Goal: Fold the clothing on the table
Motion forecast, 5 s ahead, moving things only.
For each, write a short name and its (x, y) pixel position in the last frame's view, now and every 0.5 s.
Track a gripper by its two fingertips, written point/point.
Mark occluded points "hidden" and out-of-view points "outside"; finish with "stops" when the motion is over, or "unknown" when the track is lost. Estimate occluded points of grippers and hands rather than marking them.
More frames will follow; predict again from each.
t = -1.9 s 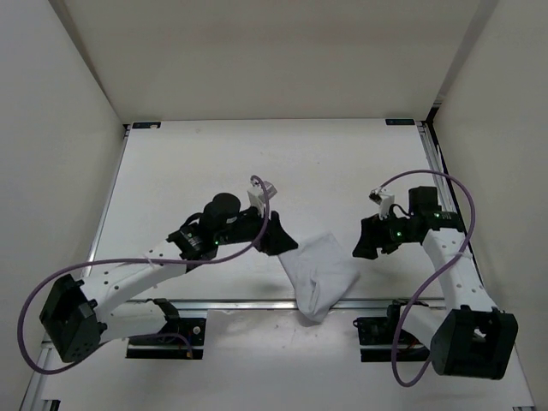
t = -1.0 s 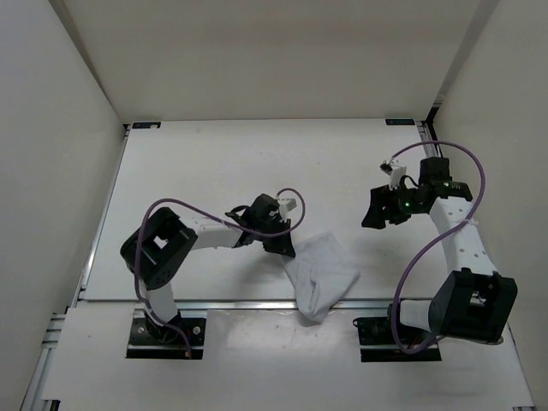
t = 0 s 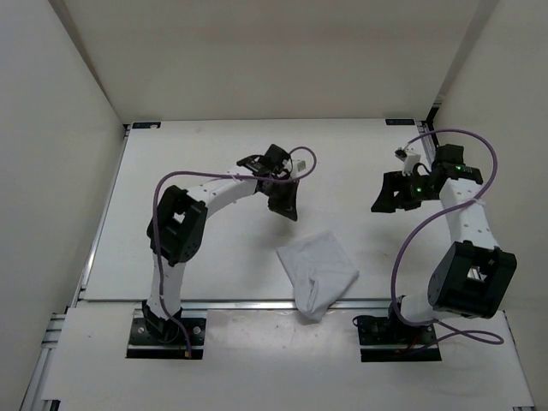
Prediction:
white cloth: (318, 272) (318, 272) (318, 272) (318, 271) (300, 242) (296, 235) (296, 235) (296, 235) (300, 244) (304, 252) (305, 253)
robot's left gripper: (296, 219)/(296, 219) (285, 248)/(285, 248) (291, 247)/(291, 247) (295, 249)/(295, 249) (280, 206)/(280, 206) (284, 206)/(292, 207) (274, 221)/(285, 222) (287, 225)/(287, 225) (319, 237)/(319, 237) (310, 275)/(330, 280) (264, 262)/(284, 256)
robot's right gripper: (371, 209)/(388, 206) (369, 212)/(386, 208) (372, 207)/(389, 203) (374, 206)/(391, 202) (371, 205)/(389, 201) (362, 204)/(379, 199) (364, 201)/(381, 195) (365, 201)/(381, 195) (358, 206)/(375, 198) (344, 238)/(360, 225) (345, 236)/(359, 229)

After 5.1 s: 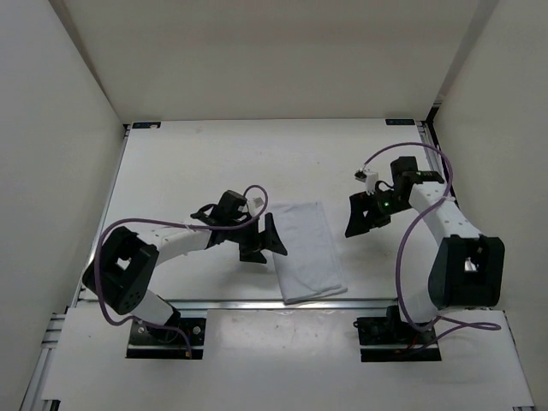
white cloth: (305, 253) (305, 253) (305, 253) (305, 253) (305, 253) (305, 253) (307, 251) (319, 241) (332, 228) (332, 226) (334, 222)
robot's left gripper: (267, 261)/(286, 253) (272, 277)/(287, 263) (272, 307)/(287, 292) (256, 279)/(263, 262) (275, 290)/(283, 281) (310, 279)/(310, 279) (305, 300)/(305, 300) (321, 280)/(321, 280) (323, 255)/(323, 255) (308, 259)/(308, 259) (305, 261)/(305, 261)
robot's right gripper: (345, 235)/(360, 230) (341, 251)/(354, 252) (331, 268)/(344, 266) (316, 261)/(316, 261) (311, 260)/(311, 260) (326, 247)/(326, 247) (339, 240)/(339, 240) (346, 236)/(346, 236) (352, 231)/(352, 231) (354, 229)/(354, 229) (356, 229)/(356, 229)

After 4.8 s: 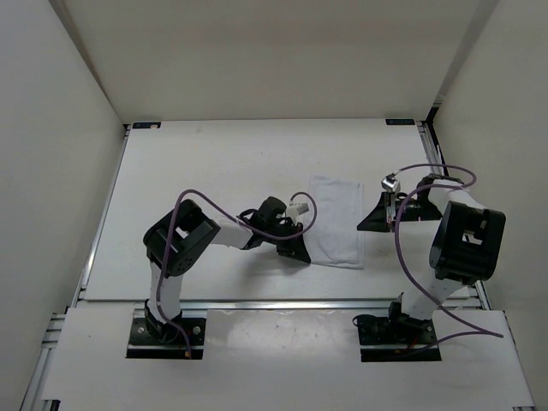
white cloth: (335, 223) (333, 222) (332, 222) (332, 222) (329, 223) (324, 225) stops
robot's left gripper: (309, 260)/(309, 260) (300, 241)/(302, 241) (292, 249)/(302, 249) (297, 247)/(307, 246) (305, 257)/(314, 256) (298, 260)/(306, 260) (298, 262)/(307, 261) (299, 260)/(308, 259) (301, 258)/(309, 257) (302, 258)/(311, 257) (294, 255)/(305, 254)
robot's right gripper: (357, 228)/(357, 228) (347, 242)/(358, 250) (344, 257)/(360, 268) (345, 258)/(360, 272) (345, 260)/(356, 272) (355, 256)/(360, 262) (345, 249)/(357, 262) (347, 252)/(362, 267) (346, 254)/(356, 265) (352, 258)/(352, 258) (353, 255)/(353, 255)

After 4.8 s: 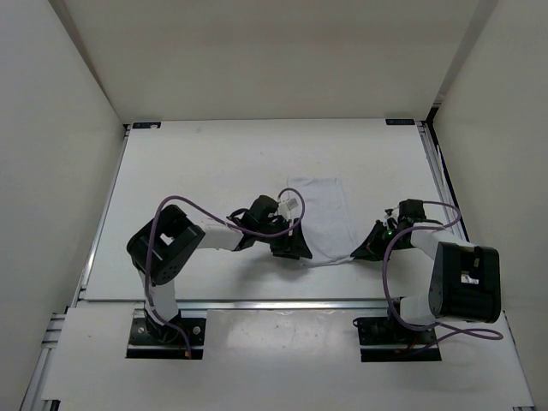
white cloth: (322, 223) (322, 222) (322, 221) (320, 221) (315, 225) (316, 217) (321, 198) (320, 188) (314, 209) (317, 213) (321, 193)
robot's left gripper: (299, 257)/(312, 255) (295, 265)/(306, 263) (305, 262)/(313, 261) (305, 263)/(305, 263) (299, 254)/(299, 254) (288, 232)/(288, 232) (294, 195)/(294, 195) (299, 194)/(299, 194) (292, 226)/(292, 226) (285, 219)/(285, 219) (299, 177)/(302, 174)
robot's right gripper: (353, 255)/(353, 255) (353, 255)/(353, 255) (353, 253)/(353, 253) (353, 253)/(353, 253) (349, 243)/(349, 243) (344, 220)/(344, 220) (343, 181)/(343, 181) (348, 174)/(348, 174) (349, 206)/(349, 206) (346, 208)/(346, 208) (348, 168)/(352, 172)

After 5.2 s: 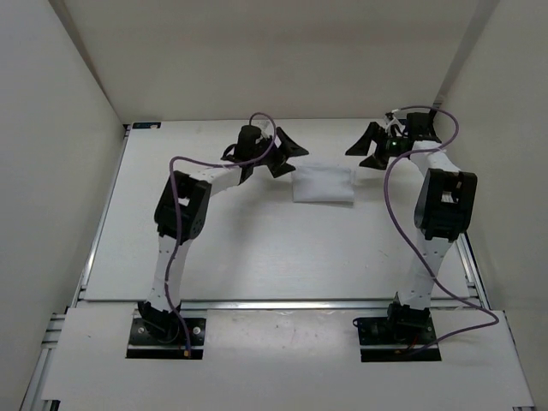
white cloth: (323, 182) (323, 182) (324, 182) (327, 179) (329, 178) (328, 178) (328, 178) (342, 175) (353, 172) (356, 172) (358, 172)
robot's left gripper: (295, 167)/(307, 152) (292, 155)/(307, 143) (300, 196)/(316, 188) (309, 182)/(324, 173) (310, 186)/(325, 176) (308, 187)/(321, 177) (313, 185)/(324, 173) (316, 185)/(326, 172) (312, 196)/(320, 186) (305, 194)/(315, 185) (269, 186)/(289, 177)
robot's right gripper: (347, 153)/(360, 163) (355, 152)/(365, 155) (336, 177)/(336, 177) (322, 172)/(324, 174) (319, 155)/(319, 155) (302, 158)/(302, 158) (299, 165)/(299, 165) (301, 168)/(301, 168) (331, 162)/(331, 162) (336, 136)/(339, 141) (381, 151)/(399, 158)

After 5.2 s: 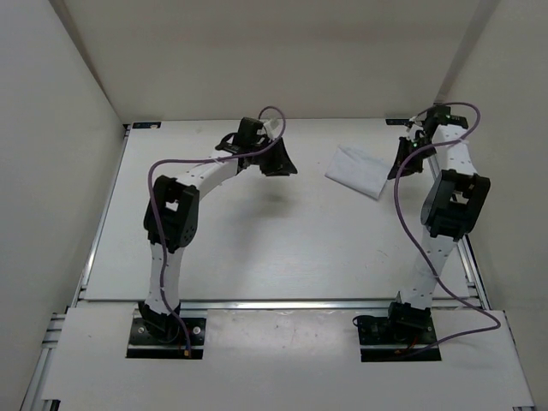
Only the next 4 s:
white cloth: (360, 172) (360, 172) (360, 172) (358, 173) (347, 176) (336, 179) (327, 183) (319, 186) (315, 187)
robot's left gripper: (290, 174)/(297, 172) (350, 164)/(350, 164) (355, 176)/(355, 176) (346, 156)/(346, 156) (333, 168)/(333, 168) (322, 176)/(322, 176) (294, 197)/(294, 197) (258, 201)/(271, 201) (238, 197)/(266, 193)
robot's right gripper: (389, 177)/(389, 177) (414, 155)/(414, 155) (419, 164)/(419, 164) (412, 162)/(412, 162) (413, 161)/(413, 161) (415, 158)/(415, 158) (409, 156)/(409, 156) (397, 163)/(397, 163) (371, 174)/(381, 176)

